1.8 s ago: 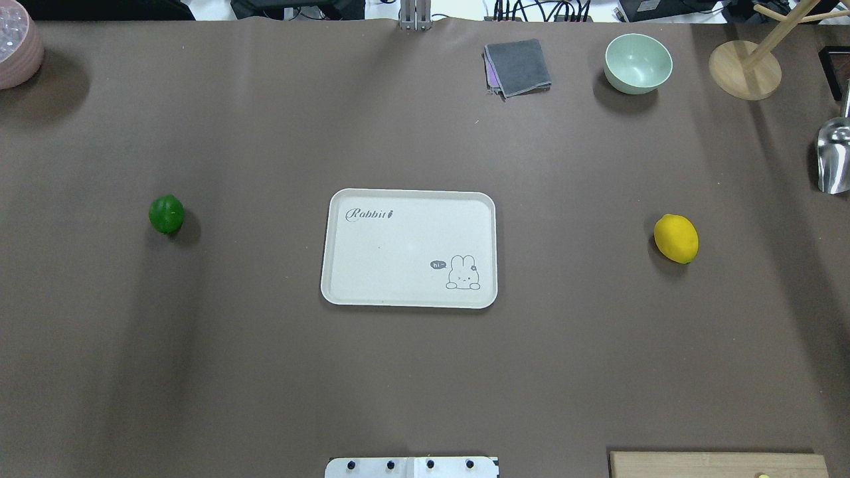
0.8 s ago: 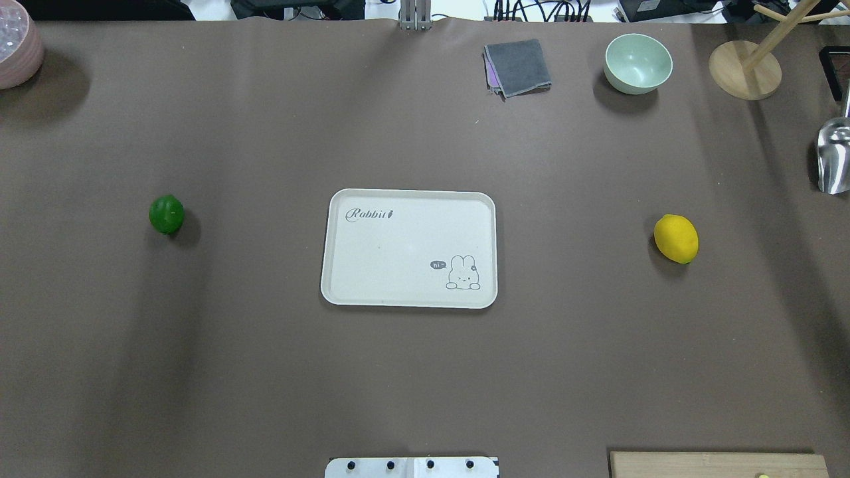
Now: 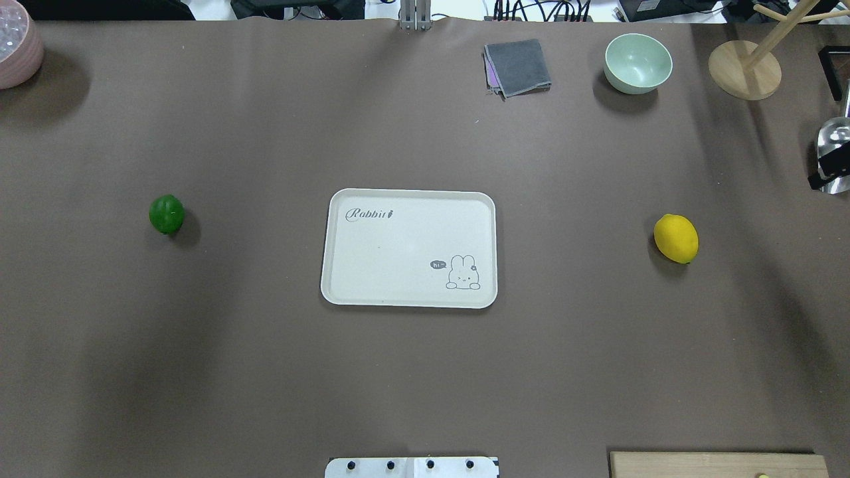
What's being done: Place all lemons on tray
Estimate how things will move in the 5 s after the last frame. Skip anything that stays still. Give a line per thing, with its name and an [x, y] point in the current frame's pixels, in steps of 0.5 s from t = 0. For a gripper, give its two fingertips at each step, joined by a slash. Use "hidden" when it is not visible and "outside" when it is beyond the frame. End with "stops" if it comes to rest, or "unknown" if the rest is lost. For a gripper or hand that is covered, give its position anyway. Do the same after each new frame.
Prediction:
green lemon: [166, 214] [166, 214] [166, 214] [166, 214] [166, 214] [165, 213] [151, 195] [116, 165] [100, 144] [148, 147] [229, 179]
yellow lemon: [676, 239] [676, 239] [676, 239] [676, 239] [676, 239] [676, 239] [675, 239] [670, 233] [645, 213] [585, 190] [517, 193]
robot's left gripper: outside outside/[24, 209] [79, 205]/[131, 207] [107, 199]/[155, 201] [140, 213]/[186, 214] [150, 217]/[183, 218] [142, 200]/[167, 200] [86, 165]/[116, 166] [78, 142]/[111, 142] [146, 159]/[180, 157] [214, 184]/[246, 181]
robot's right gripper: [790, 183]/[841, 182] [720, 193]/[770, 193] [687, 208]/[734, 206] [672, 221]/[718, 218] [664, 231]/[708, 227] [657, 235]/[698, 230] [655, 241]/[694, 235] [654, 243]/[685, 238] [629, 217]/[659, 210] [552, 189]/[579, 178] [499, 196]/[529, 190]

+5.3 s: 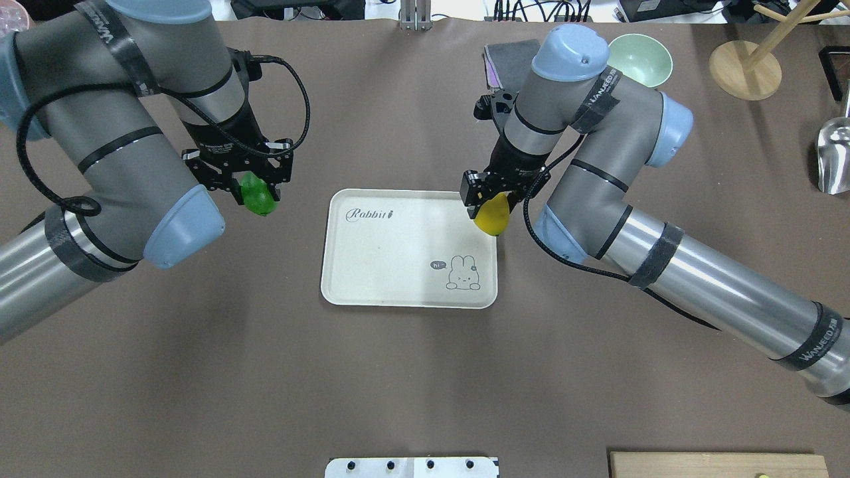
green lemon: [259, 193] [291, 206] [327, 218] [346, 231] [367, 245] [392, 252] [405, 263] stops
yellow lemon: [491, 211] [478, 227] [472, 231] stops
robot's left gripper: [244, 199]/[276, 195] [283, 212]/[313, 209] [318, 226]/[347, 223] [341, 245]/[368, 241] [359, 250]/[385, 245] [377, 258]/[403, 250] [392, 268]/[423, 259] [359, 242]/[408, 228] [232, 196]/[286, 192] [94, 185]/[149, 188] outside/[6, 215]
robot's right gripper: [474, 214]/[505, 210] [460, 232]/[491, 228] [454, 231]/[497, 225] [462, 207]/[506, 203] [507, 165]/[552, 167] [597, 140]/[639, 145] [680, 185]/[722, 184] [779, 202]/[823, 194] outside outside outside

